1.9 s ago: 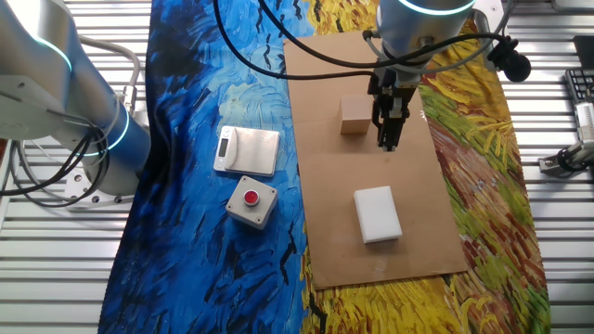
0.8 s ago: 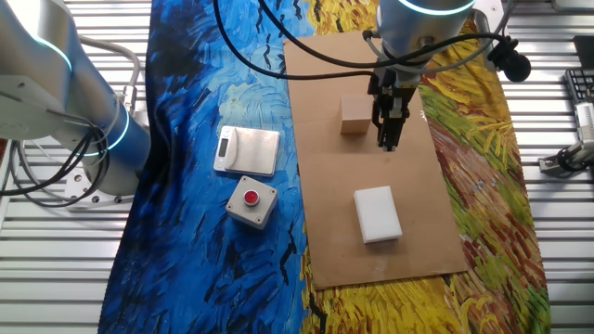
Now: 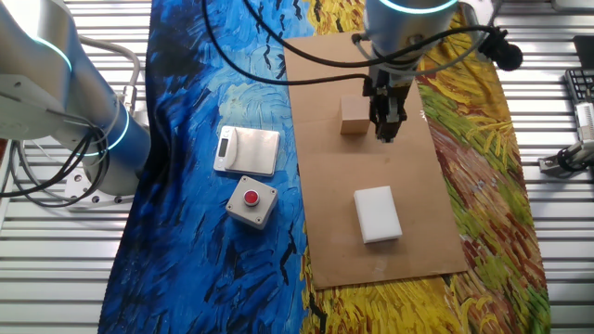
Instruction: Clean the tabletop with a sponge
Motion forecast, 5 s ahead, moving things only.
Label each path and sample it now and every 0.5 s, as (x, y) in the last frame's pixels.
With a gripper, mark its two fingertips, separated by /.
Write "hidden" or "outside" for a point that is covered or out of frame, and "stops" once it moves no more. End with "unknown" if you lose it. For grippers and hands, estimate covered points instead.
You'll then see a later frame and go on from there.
gripper: (374, 103)/(381, 137) (378, 117)/(380, 125) (377, 119)/(377, 119) (377, 117)/(377, 117) (376, 115)/(376, 115) (376, 115)/(376, 115) (377, 120)/(377, 120) (380, 174)/(380, 174) (400, 197)/(400, 197) (386, 202)/(386, 202) (380, 208)/(380, 208)

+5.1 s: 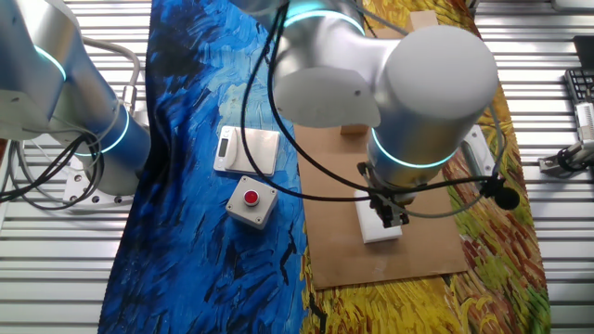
gripper: (380, 209)/(380, 209) (379, 210)/(379, 210) (379, 210)/(379, 210) (377, 205)/(380, 215) (376, 196)/(384, 224) (373, 184)/(387, 232) stops

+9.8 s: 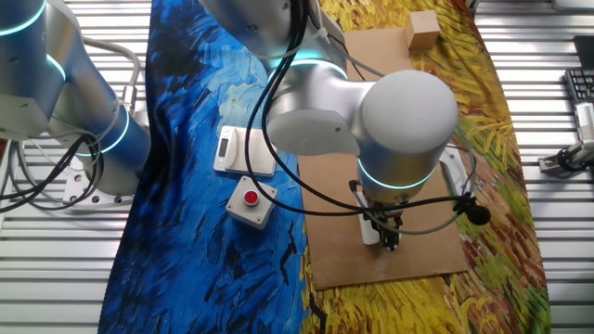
gripper: (373, 193)/(386, 238) (376, 196)/(387, 234) (378, 195)/(388, 232) (377, 195)/(388, 232) (378, 195)/(388, 232) (377, 195)/(388, 232) (378, 190)/(389, 236) (380, 187)/(391, 235) (382, 184)/(394, 232) stops

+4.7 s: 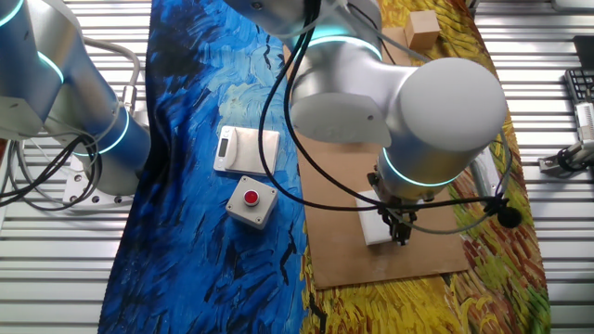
gripper: (382, 184)/(395, 232) (380, 184)/(397, 231) (375, 183)/(400, 227) (368, 187)/(407, 223) (367, 197)/(407, 214) (358, 203)/(410, 209) (356, 206)/(407, 206) (356, 208)/(407, 206) stops

